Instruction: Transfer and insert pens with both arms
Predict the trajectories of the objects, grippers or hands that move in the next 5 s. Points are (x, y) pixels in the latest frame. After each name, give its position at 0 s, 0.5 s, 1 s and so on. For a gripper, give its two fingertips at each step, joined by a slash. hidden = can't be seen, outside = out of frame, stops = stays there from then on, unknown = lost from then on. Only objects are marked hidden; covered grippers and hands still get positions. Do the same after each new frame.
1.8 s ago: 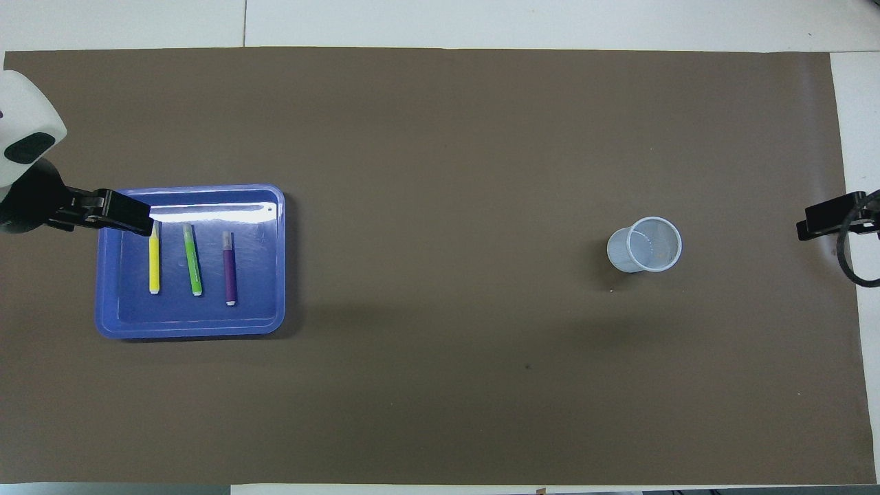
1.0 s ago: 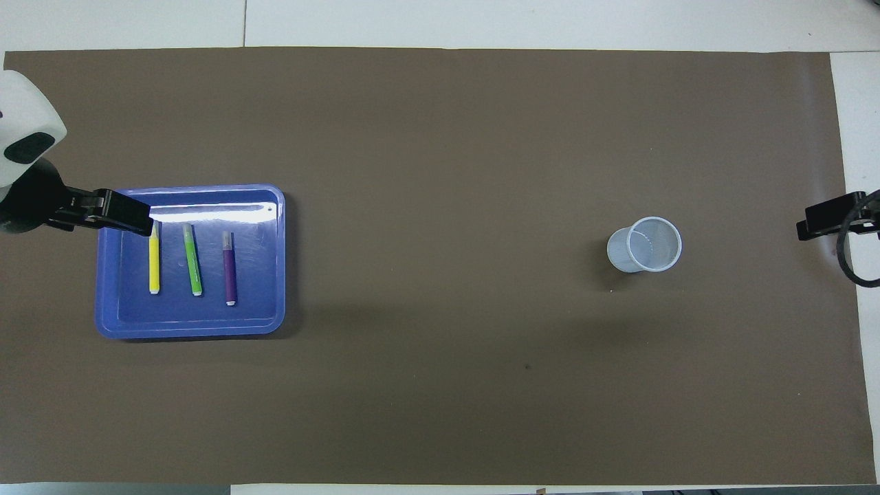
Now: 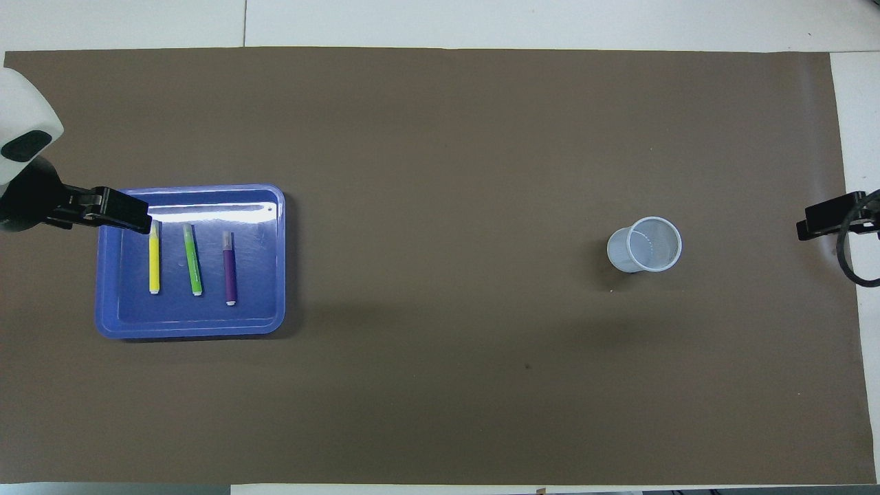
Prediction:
yellow pen: (154, 257) (154, 257) (154, 257) (154, 257) (154, 257) (154, 257) (154, 257) (154, 257) (153, 254) (150, 247) (141, 237)
robot's left gripper: (142, 224)/(69, 220) (137, 223)/(63, 220) (119, 238)/(49, 241) (150, 258)/(90, 259) (154, 268)/(105, 265) (166, 267)/(127, 265) (172, 264)/(136, 262) (167, 260)/(142, 259) (159, 258)/(151, 258) (154, 248)/(146, 248) (140, 233)/(131, 233)

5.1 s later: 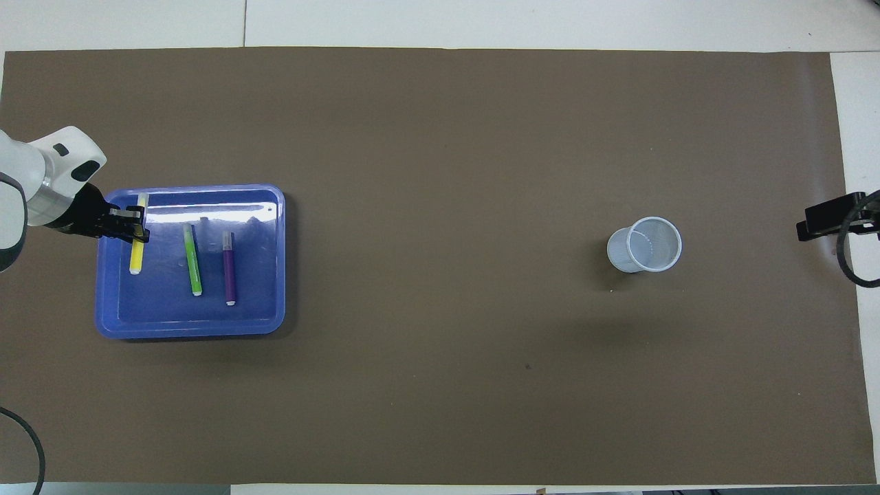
yellow pen: (139, 235) (218, 238) (292, 230) (397, 237) (431, 232) (435, 236) (437, 238) (440, 241) (441, 239) (442, 238) (518, 270)
robot's left gripper: (143, 235)/(134, 236) (222, 231)/(215, 239) (305, 226)/(301, 237) (403, 228)/(401, 240) (434, 224)/(435, 236) (437, 228)/(438, 240) (437, 231)/(438, 243) (439, 233)/(440, 245) (438, 231)/(439, 243) (437, 225)/(439, 248) (417, 195)/(424, 266)
robot's right gripper: (879, 233)/(805, 232) (797, 234)/(730, 240) (689, 257)/(647, 253) (586, 272)/(547, 254) (511, 261)/(466, 240) (497, 252)/(457, 234) (483, 241)/(446, 225) (475, 236)/(450, 225) (468, 224)/(459, 219) (468, 224)/(459, 220) (545, 254)/(535, 253)

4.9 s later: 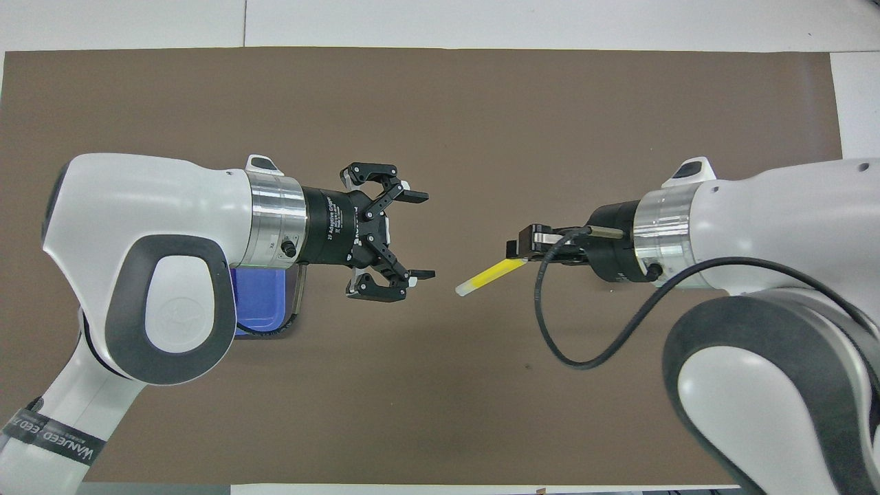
yellow pen: (492, 274) (627, 256) (668, 236) (671, 233) (659, 250) (651, 248) (645, 244) (646, 242) (646, 242) hidden hidden
robot's left gripper: (423, 199)/(429, 269) (369, 180)/(370, 248) (311, 164)/(312, 230) (273, 162)/(268, 223) (227, 196)/(189, 234) (201, 227)/(151, 236) (203, 244)/(161, 248) (207, 256)/(171, 259) (203, 258)/(181, 260) (196, 257)/(188, 258) (189, 249)/(180, 250)
robot's right gripper: (514, 250)/(504, 248) (655, 230)/(643, 234) (692, 208)/(680, 212) (698, 199)/(687, 202) (680, 220)/(670, 223) (696, 224)/(657, 237) (673, 217)/(625, 230) (616, 239)/(576, 228) (632, 256)/(582, 253) (594, 271)/(544, 266) (538, 279)/(489, 263)

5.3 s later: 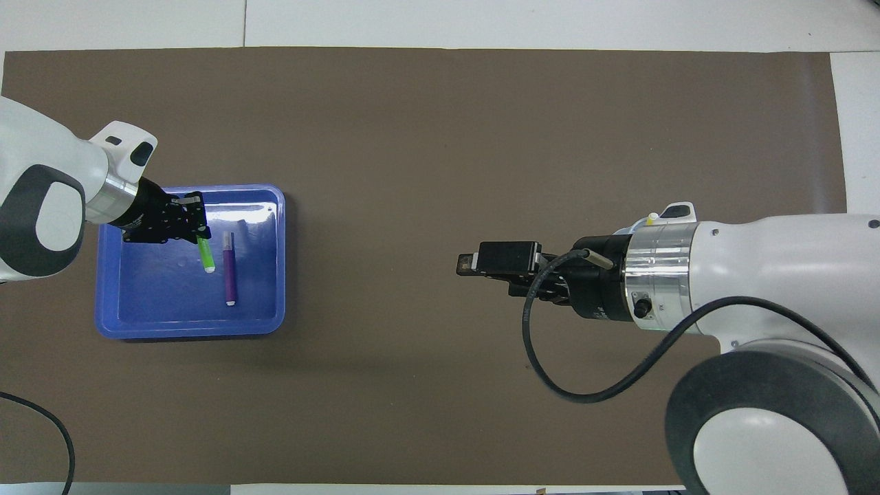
green pen: (201, 239) (274, 223) (325, 233) (371, 249) (380, 255) (383, 259) (389, 263) (418, 266) (556, 244) (646, 231) (666, 235)
robot's left gripper: (204, 232)/(195, 236) (282, 217)/(276, 226) (351, 221)/(347, 232) (379, 242)/(376, 254) (395, 259)/(392, 272) (393, 258)/(391, 270) (390, 256)/(388, 268) (381, 222)/(373, 284) (311, 207)/(292, 271) (271, 235)/(228, 272) (249, 244)/(200, 248)
robot's right gripper: (509, 285)/(462, 265) (481, 281)/(436, 258) (448, 280)/(417, 263) (437, 276)/(409, 262) (429, 270)/(403, 256) (423, 270)/(401, 259) (419, 266)/(410, 262) (446, 265)/(436, 262) (614, 233)/(604, 234) (688, 216)/(678, 220) (692, 221)/(683, 225)

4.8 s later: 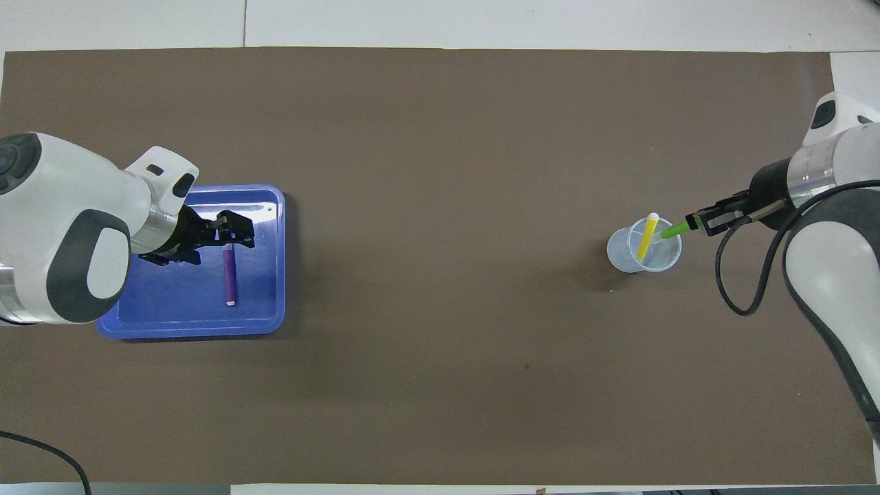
green pen: (674, 231) (658, 239) (649, 243) hidden hidden hidden hidden (649, 242) stops
purple pen: (230, 268) (230, 268) (229, 268) (227, 268) (224, 268) (220, 261) (257, 250) (327, 242) (380, 251) (400, 266) (402, 265)
robot's left gripper: (249, 240)/(199, 256) (254, 254)/(209, 252) (257, 253)/(217, 251) (250, 254)/(219, 251) (235, 252)/(226, 252) (219, 244)/(210, 245) (241, 232)/(233, 237) (322, 230)/(317, 240) (370, 236)/(367, 247) (391, 257)/(389, 269) (397, 258)/(396, 270)
robot's right gripper: (700, 217)/(691, 221) (683, 226)/(674, 230) (702, 216)/(665, 233) (652, 214)/(610, 213) (523, 253)/(473, 225) (468, 260)/(423, 223) (475, 264)/(432, 227) (469, 269)/(425, 245) (454, 277)/(409, 254) (447, 272)/(406, 251) (434, 273)/(403, 258)

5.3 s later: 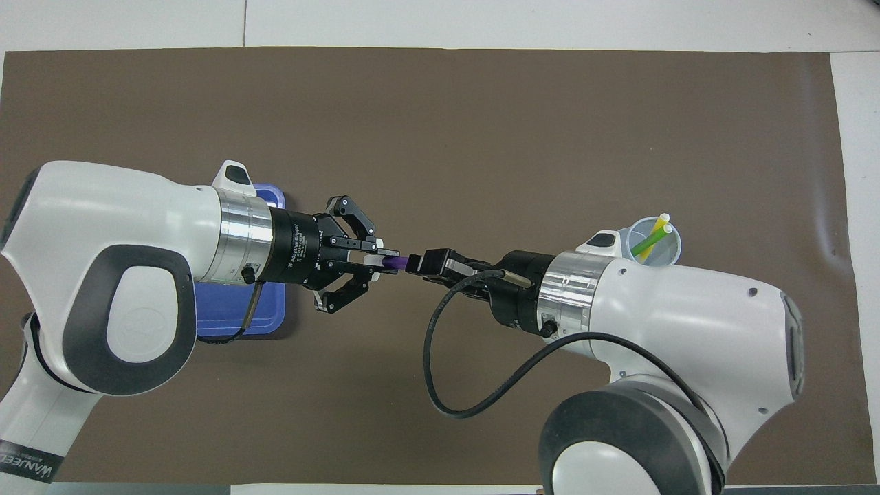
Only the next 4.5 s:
purple pen: (403, 263) (405, 263) (456, 263) (581, 237) (651, 236) (657, 244) (653, 250) stops
robot's left gripper: (392, 253)/(391, 266) (391, 252)/(390, 266) (387, 225)/(379, 292) (330, 219)/(310, 282) (270, 233)/(225, 276) (220, 231)/(155, 258) (163, 234)/(84, 244) (133, 258)/(53, 258) (104, 251)/(20, 254) (115, 257)/(33, 260)
robot's right gripper: (426, 271)/(410, 263) (423, 270)/(414, 266) (457, 271)/(447, 268) (594, 236)/(583, 239) (681, 229)/(671, 235) (682, 235)/(673, 239) (727, 222)/(682, 242) (803, 235)/(736, 252) (806, 229)/(739, 240) (835, 226)/(766, 236)

